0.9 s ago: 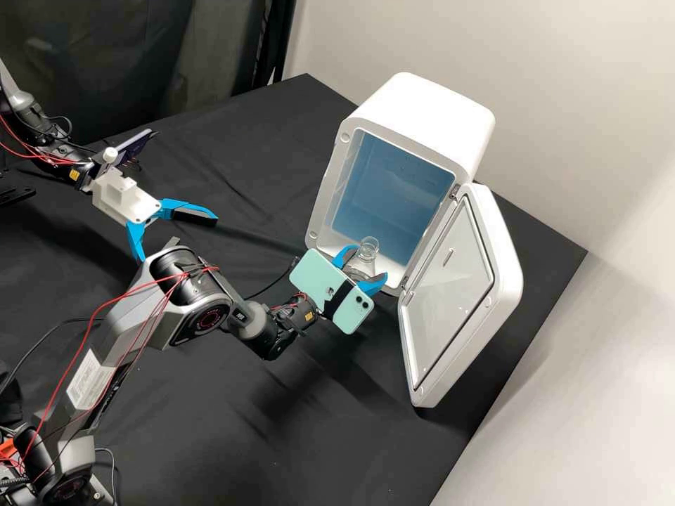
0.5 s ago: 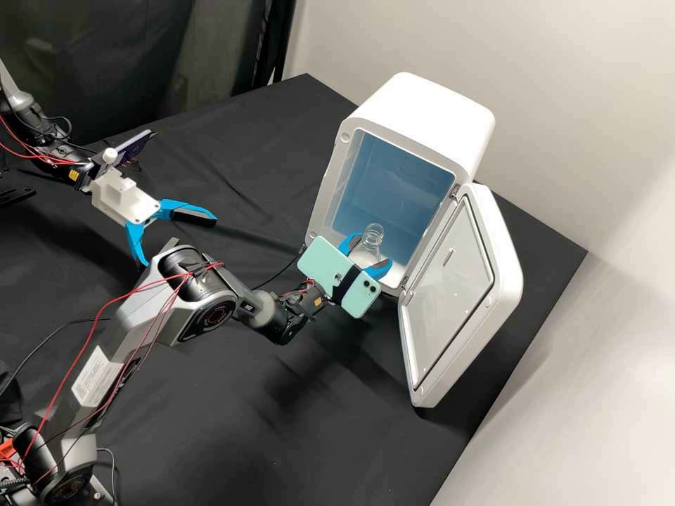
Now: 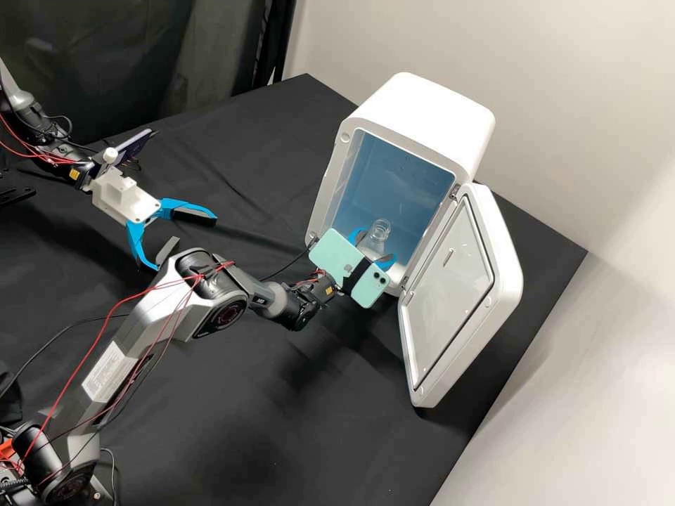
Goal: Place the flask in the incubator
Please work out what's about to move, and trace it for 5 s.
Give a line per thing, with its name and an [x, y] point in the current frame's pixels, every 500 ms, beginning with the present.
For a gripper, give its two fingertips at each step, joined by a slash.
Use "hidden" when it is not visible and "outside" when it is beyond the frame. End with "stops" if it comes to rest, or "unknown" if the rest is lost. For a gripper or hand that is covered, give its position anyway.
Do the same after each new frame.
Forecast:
clear glass flask: [372, 246] [381, 249] [385, 241] [390, 234] [388, 230] [382, 229] [377, 229] stops
left gripper: [216, 220]/[158, 270] [217, 218]/[158, 268] [217, 218]/[158, 268] [217, 218]/[158, 268] [218, 216]/[160, 266] [219, 213]/[162, 262] [219, 210]/[165, 259] [219, 209]/[165, 259] [221, 208]/[169, 258] [227, 207]/[181, 258] [233, 199]/[197, 251]
right gripper: [365, 231]/[394, 257] [371, 234]/[400, 261] [375, 227]/[403, 253] [379, 220]/[407, 246] [377, 217]/[404, 242] [371, 216]/[398, 241] [367, 216]/[393, 240] stops

